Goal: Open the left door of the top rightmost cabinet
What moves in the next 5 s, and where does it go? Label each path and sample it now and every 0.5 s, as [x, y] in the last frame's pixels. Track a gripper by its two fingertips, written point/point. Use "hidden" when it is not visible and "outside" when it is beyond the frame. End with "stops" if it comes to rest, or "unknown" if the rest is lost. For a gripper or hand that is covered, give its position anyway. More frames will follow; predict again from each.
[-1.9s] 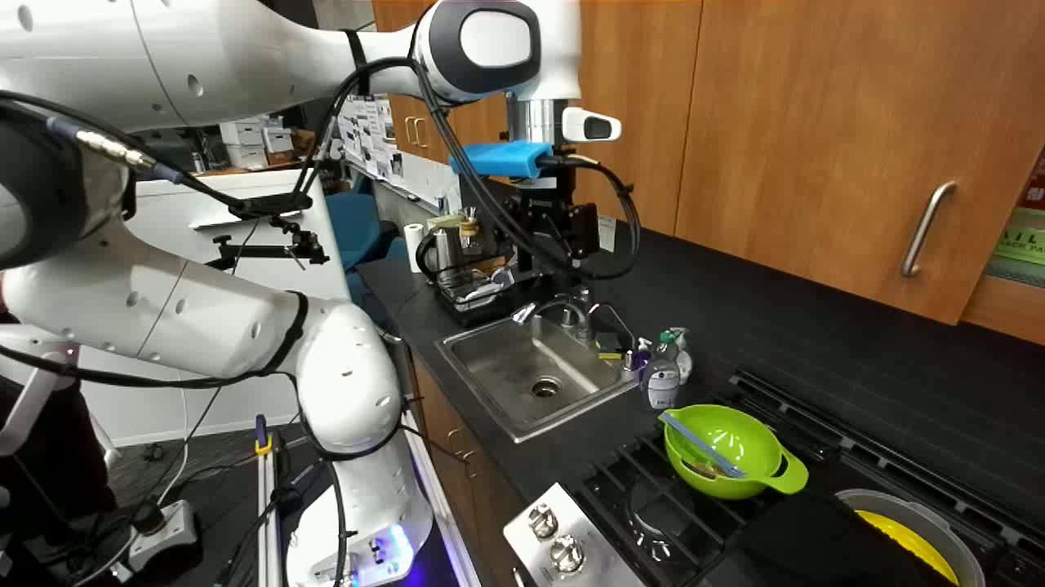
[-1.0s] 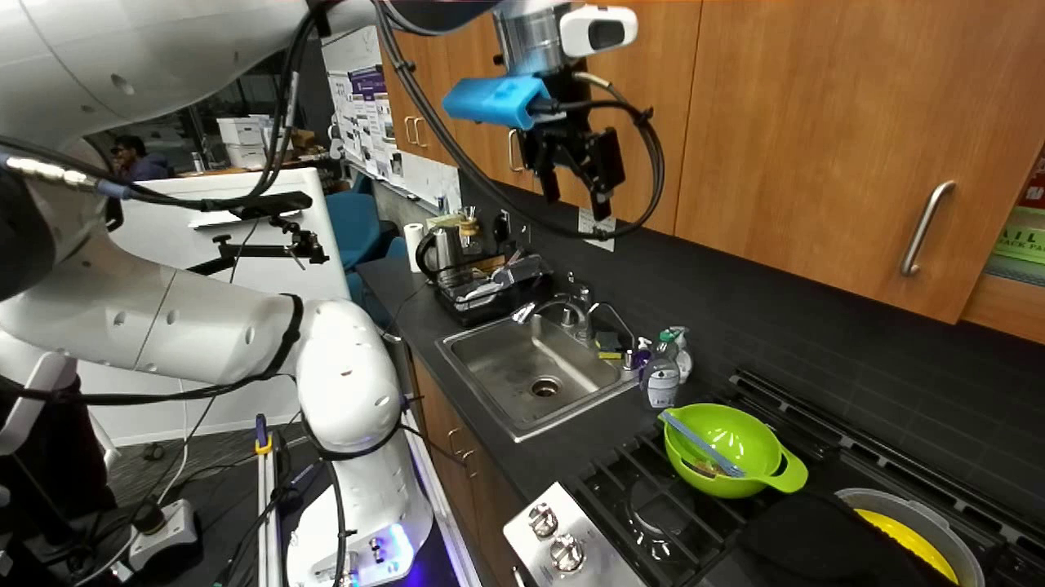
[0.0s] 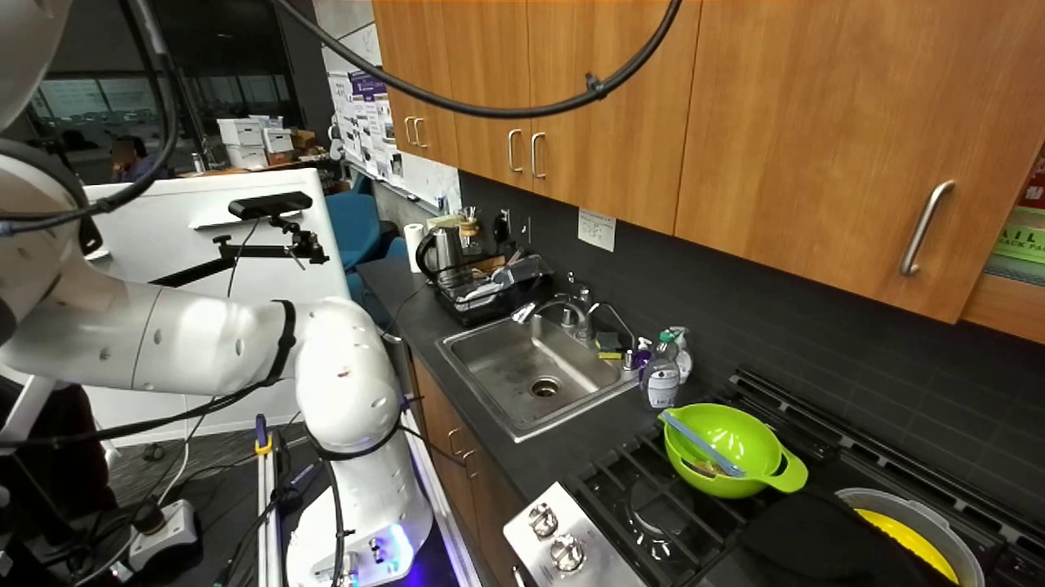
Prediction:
gripper: outside outside outside [611, 126]/[571, 91] [700, 133]/[653, 103] [746, 192]/[701, 158] [802, 237]/[753, 197] [769, 233]/[724, 186] [802, 250]/[747, 207] [770, 240]/[717, 205] [811, 215]/[755, 179]

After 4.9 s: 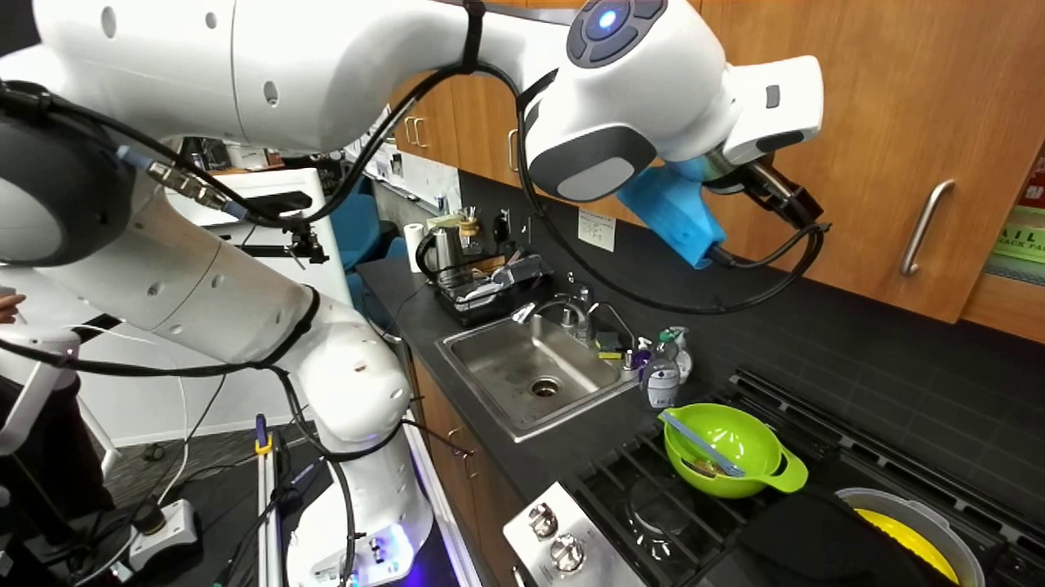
gripper: [803, 221]/[748, 185] [853, 216]/[796, 175] [882, 232]/[824, 179] [897, 211]/[836, 163] [932, 235]/[866, 184] [932, 231]/[864, 184] [946, 237]/[876, 189] [957, 247]/[885, 198] [950, 247]/[893, 208] [938, 234]/[921, 222] [938, 233]/[922, 223]

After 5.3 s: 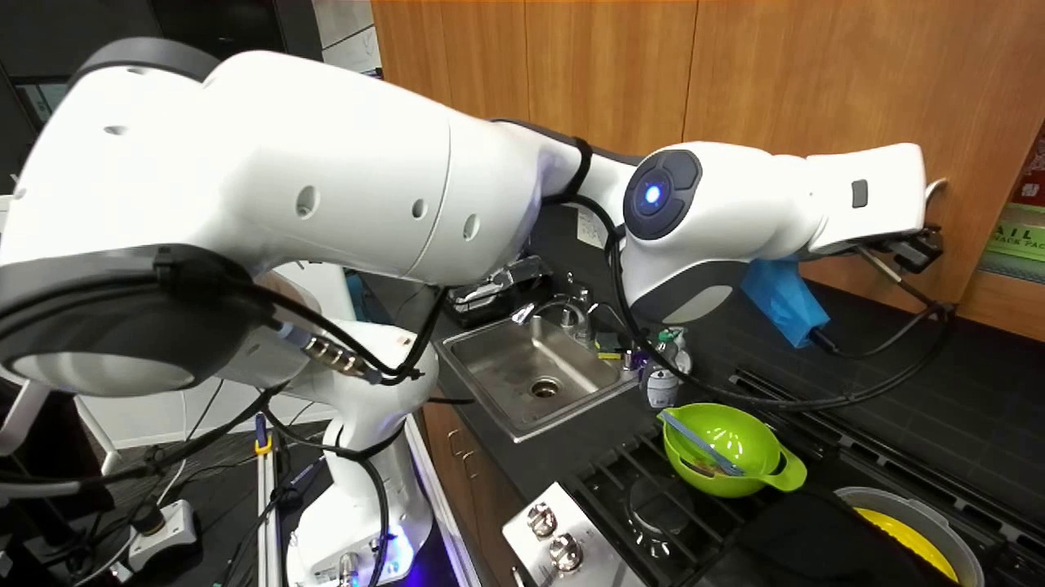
wooden cabinet door with metal handle: [859, 139] [848, 140] [825, 142] [782, 142] [742, 144] [703, 148] [680, 147] [673, 147] [668, 147] [663, 147] [649, 146]
gripper: [931, 232]/[915, 222] [894, 240]/[880, 230] [855, 246]/[843, 235] [786, 251]/[776, 241] [722, 224]/[713, 216] [667, 223]/[659, 215] [639, 221]/[633, 214] [632, 220]/[616, 201] [622, 219]/[599, 187] [616, 218]/[595, 187] [595, 215]/[573, 188]

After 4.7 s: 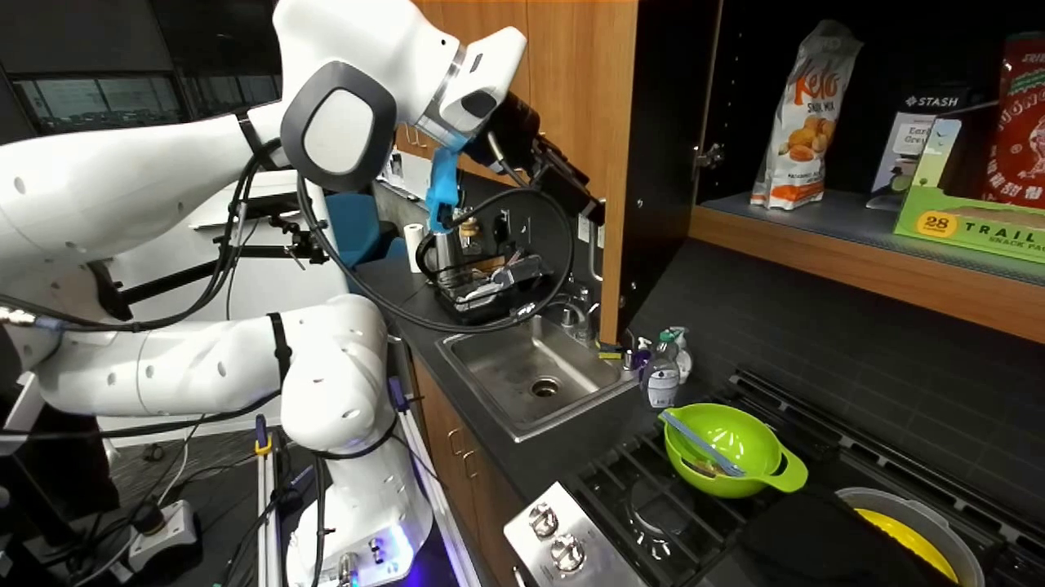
wooden cabinet door with metal handle: [658, 147] [641, 145] [630, 143] [619, 142] [607, 140] [600, 138] [594, 135] stops
gripper: [608, 217]/[587, 187] [584, 214]/[562, 189] [571, 212]/[548, 190] [554, 210]/[531, 193] [538, 208]/[515, 198] [525, 205]/[503, 199] [516, 201]/[495, 199] stops

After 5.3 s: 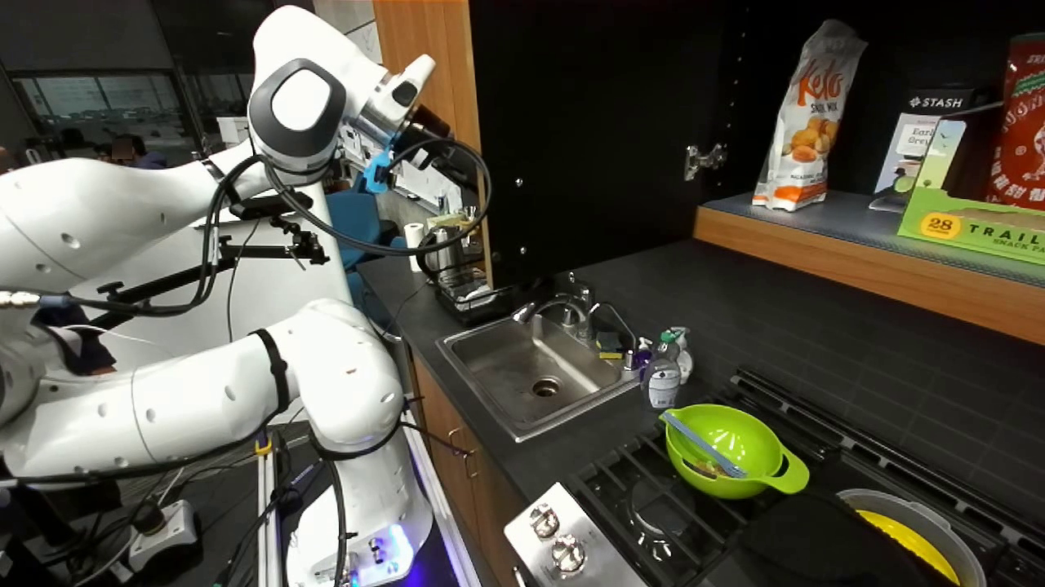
gripper: [510, 197]/[493, 197] [512, 199]/[493, 195] [511, 199]/[493, 194] [510, 198]/[492, 194] [510, 198]/[492, 194] [509, 199]/[491, 194] [490, 204]/[473, 197] [391, 237]/[380, 226] [350, 232]/[346, 221] [324, 157]/[330, 154] [283, 72]/[304, 83]

